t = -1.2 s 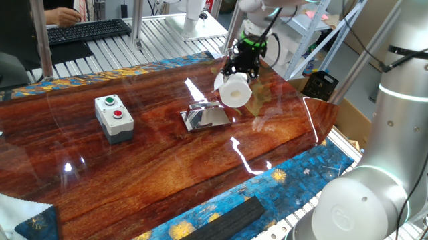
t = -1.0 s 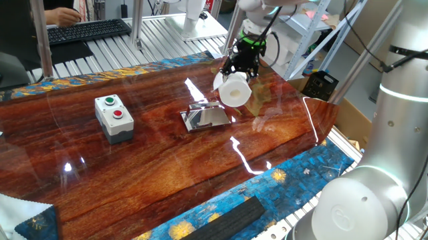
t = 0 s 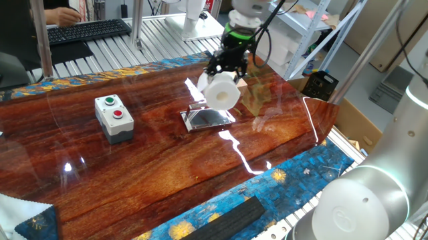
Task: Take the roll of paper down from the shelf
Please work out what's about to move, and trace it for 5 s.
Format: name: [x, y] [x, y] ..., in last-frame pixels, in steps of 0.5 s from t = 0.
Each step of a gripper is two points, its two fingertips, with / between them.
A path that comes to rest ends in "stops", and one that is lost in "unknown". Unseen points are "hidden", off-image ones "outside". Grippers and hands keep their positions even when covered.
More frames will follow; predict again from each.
white paper roll: [220, 90] [215, 91] [211, 91] [210, 90] [210, 90] [206, 91] [201, 94] [191, 100] [185, 106] [184, 109] [184, 110]
gripper: [206, 84]/[229, 85] [199, 86]/[222, 87] [199, 86]/[221, 86] [198, 84]/[220, 85] [199, 86]/[220, 84] [198, 86]/[219, 84] [189, 88]/[212, 88] [176, 94]/[201, 96] [172, 100]/[197, 101] [171, 103]/[195, 103] [170, 104]/[194, 104]

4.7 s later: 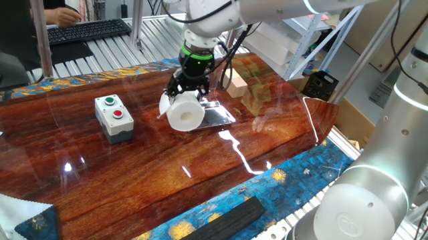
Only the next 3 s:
white paper roll: [184, 109] [183, 110] [184, 112] [176, 117] [159, 128] [167, 127] [169, 127]
gripper: [171, 104]/[195, 103] [171, 104]/[194, 104] [171, 106]/[195, 106] [170, 105]/[196, 108] [168, 104]/[198, 106] [169, 101]/[199, 104] [174, 95]/[204, 98]

